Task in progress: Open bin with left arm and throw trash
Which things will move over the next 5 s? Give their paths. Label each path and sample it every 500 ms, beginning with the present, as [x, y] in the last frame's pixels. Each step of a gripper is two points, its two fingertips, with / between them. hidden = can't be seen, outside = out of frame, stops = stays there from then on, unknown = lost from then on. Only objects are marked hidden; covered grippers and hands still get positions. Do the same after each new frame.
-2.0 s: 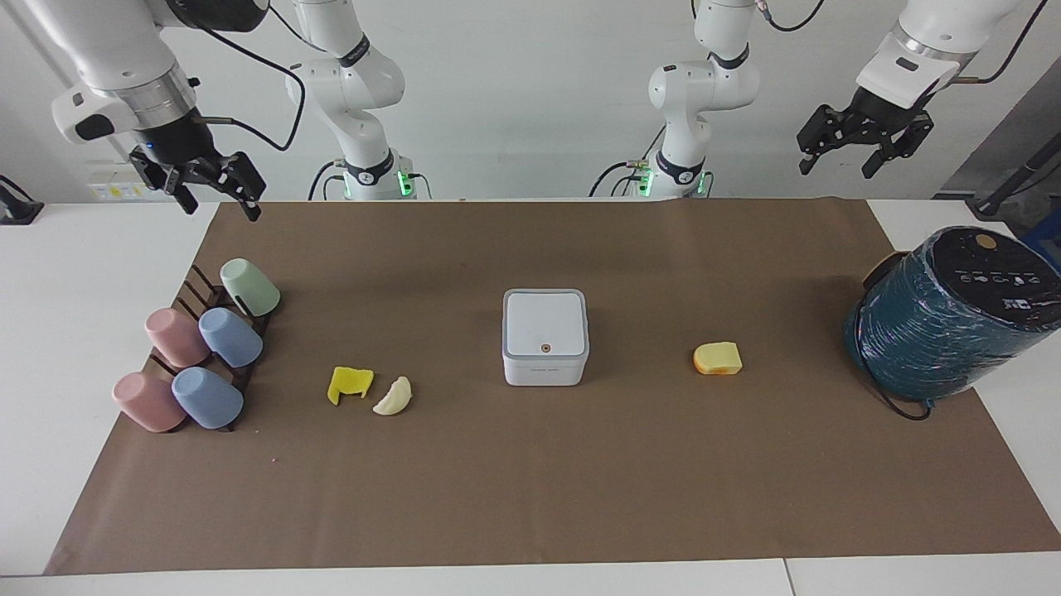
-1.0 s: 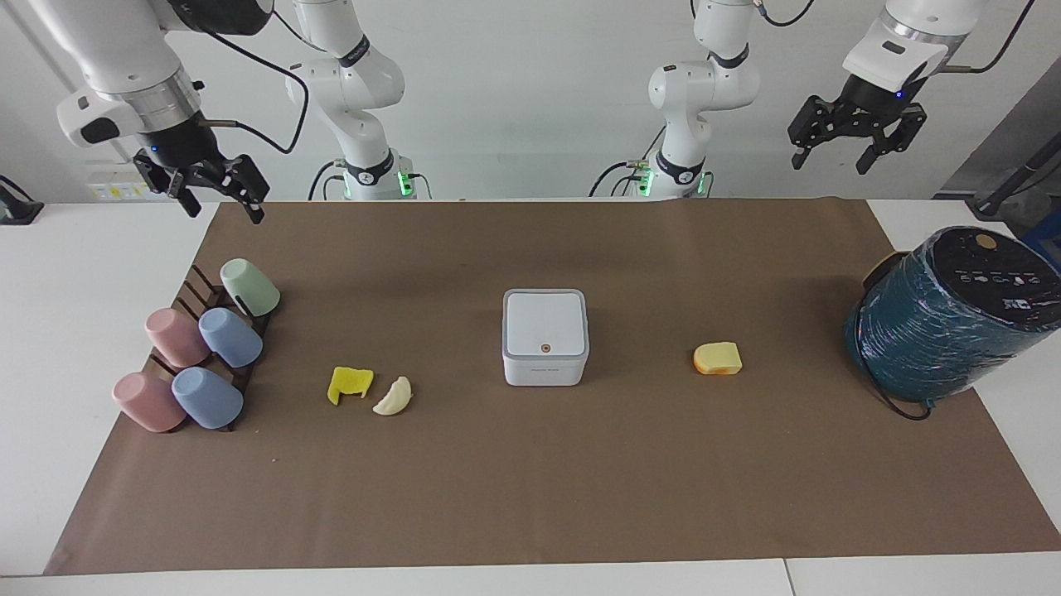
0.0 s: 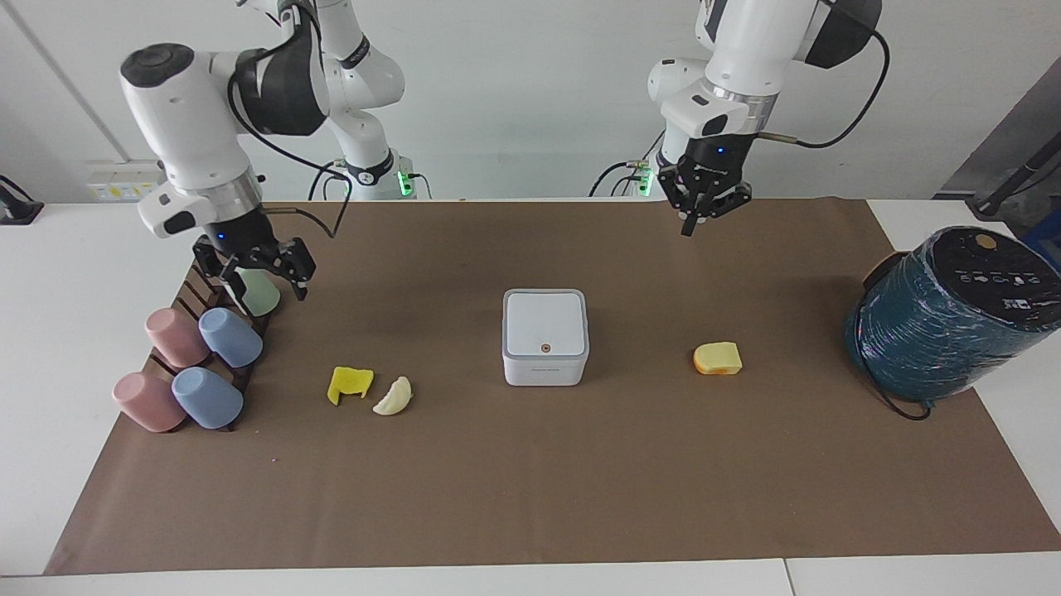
white bin lid: [544, 321] [544, 321] [544, 321] [544, 321] [544, 319] [544, 305] [545, 285] stops
bright yellow peel scrap: [350, 382] [350, 382] [350, 382] [350, 382] [350, 383] [357, 377] [411, 338] [478, 323] [536, 324] [537, 334] [532, 338]
robot's left gripper: [682, 234]/[683, 235] [601, 291]/[602, 291] [548, 327]/[549, 327] [545, 344]/[545, 345] [551, 328]/[552, 329] [604, 282]/[605, 282] [687, 268]/[699, 269] [741, 258]/[794, 260] [754, 233]/[809, 234] [753, 223]/[808, 225] [757, 223]/[813, 226]
robot's right gripper: [249, 300]/[306, 302] [313, 371]/[366, 370] [315, 388]/[366, 378] [317, 388]/[367, 377] [320, 392]/[362, 383] [352, 386]/[358, 385] [403, 332]/[405, 332] [518, 316]/[520, 316] [532, 319]/[543, 319] [506, 317]/[553, 318] [388, 366]/[441, 364]

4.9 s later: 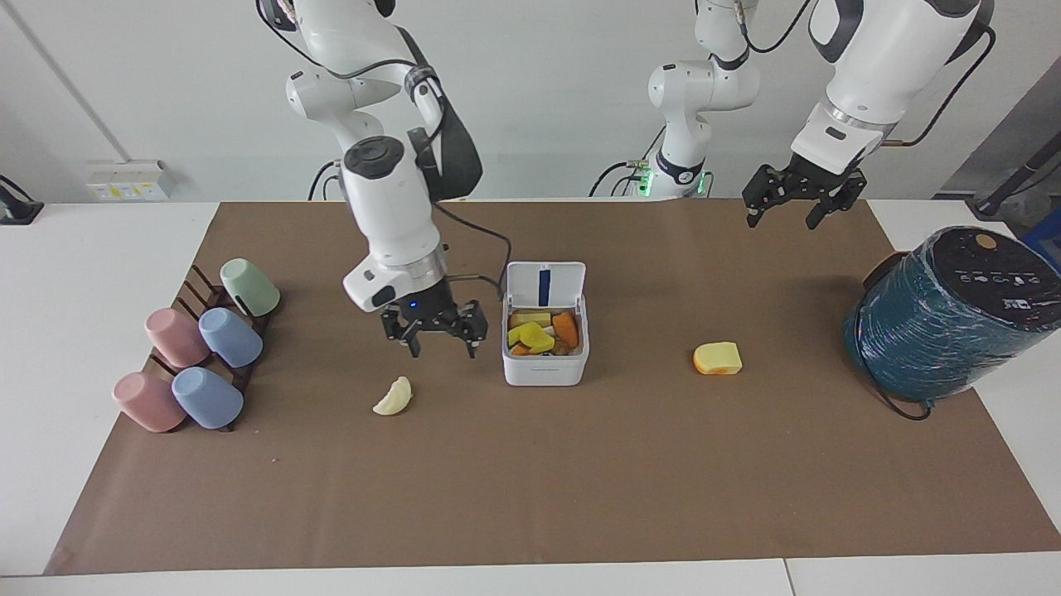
cream crescent food scrap: [393, 397] [393, 397] [393, 397] [393, 397] [391, 399] [395, 391] [413, 365] [509, 325] [545, 318] [560, 327] [567, 331]
yellow-orange bread chunk: [716, 358] [716, 358] [716, 358] [716, 358] [716, 358] [716, 358] [716, 358] [717, 343] [719, 332] [678, 320] [604, 310]
robot's left gripper: [754, 223]/[810, 225] [776, 230]/[833, 233] [777, 247]/[834, 250] [757, 307]/[809, 310] [719, 343]/[769, 347] [705, 360]/[751, 364] [708, 362]/[733, 364] [718, 345]/[723, 345] [712, 325]/[717, 326] [671, 317]/[676, 319] [605, 309]/[609, 311]
robot's right gripper: [414, 355]/[467, 355] [367, 391]/[417, 389] [371, 393]/[418, 392] [371, 395]/[418, 395] [382, 402]/[410, 402] [396, 398]/[402, 399] [451, 335]/[456, 336] [536, 311]/[540, 313] [547, 318]/[559, 322] [531, 310]/[569, 323] [461, 325]/[507, 334]

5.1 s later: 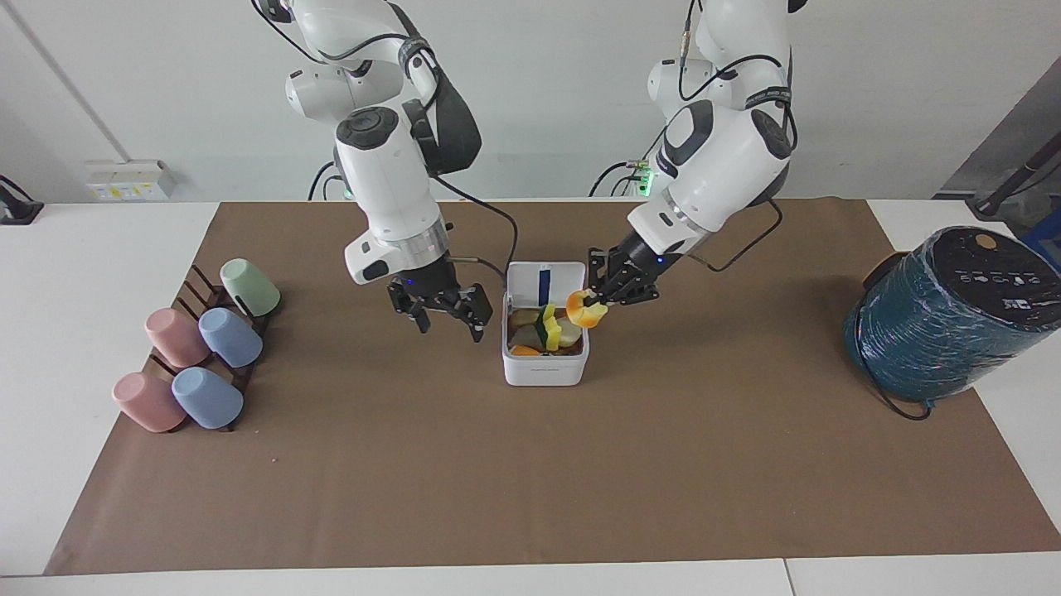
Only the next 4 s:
yellow-orange bread chunk: [585, 308] [554, 303] [565, 305] [526, 329] stops
robot's left gripper: [589, 308]/[593, 310] [539, 295]/[559, 307] [533, 285]/[576, 310] [516, 277]/[560, 303] [522, 277]/[566, 300] [599, 280]/[648, 298] [667, 282]/[720, 292] [739, 240]/[794, 245] [790, 212]/[847, 215]
robot's right gripper: [430, 329]/[478, 337] [314, 311]/[371, 317] [223, 236]/[284, 245] [188, 220]/[249, 229] [188, 218]/[249, 226] [179, 219]/[239, 228] [186, 221]/[245, 230] [212, 223]/[272, 229] [215, 222]/[275, 228]

